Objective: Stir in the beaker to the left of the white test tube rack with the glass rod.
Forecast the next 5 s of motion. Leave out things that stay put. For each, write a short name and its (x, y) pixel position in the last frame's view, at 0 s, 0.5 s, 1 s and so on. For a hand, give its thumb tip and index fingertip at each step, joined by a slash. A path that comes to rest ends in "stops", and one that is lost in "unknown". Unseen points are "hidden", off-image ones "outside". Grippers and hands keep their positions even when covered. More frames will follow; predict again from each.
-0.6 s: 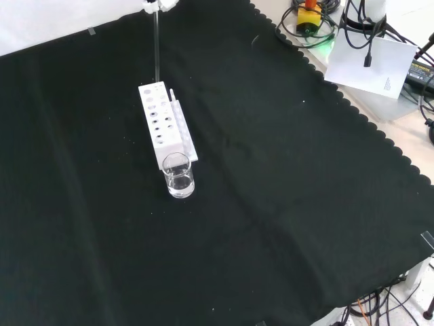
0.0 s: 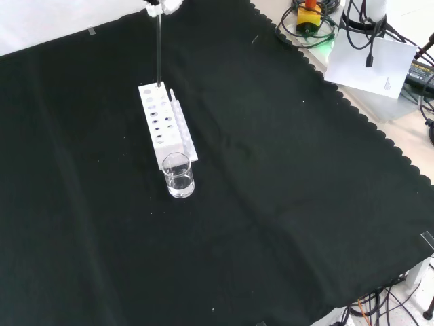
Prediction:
glass rod: (159, 48) (167, 73) (175, 98) (175, 114) (171, 127) (173, 147) (175, 156) (175, 162) (179, 159) (182, 158) (175, 159)
white robot hand: (165, 10)/(155, 12) (172, 35)/(163, 38) (179, 60)/(171, 63) (178, 77)/(170, 80) (174, 93)/(167, 95) (174, 116)/(168, 118) (176, 126)/(170, 129) (175, 133)/(169, 136) (180, 129)/(174, 132) (183, 129)/(177, 132) (176, 129)/(169, 132)

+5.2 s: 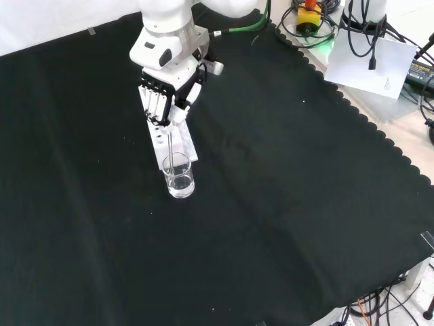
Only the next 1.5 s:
glass rod: (171, 157) (184, 154) (183, 166) (173, 158)
white robot hand: (172, 126)/(165, 129) (186, 124)/(180, 127) (186, 137)/(180, 140) (176, 127)/(169, 130)

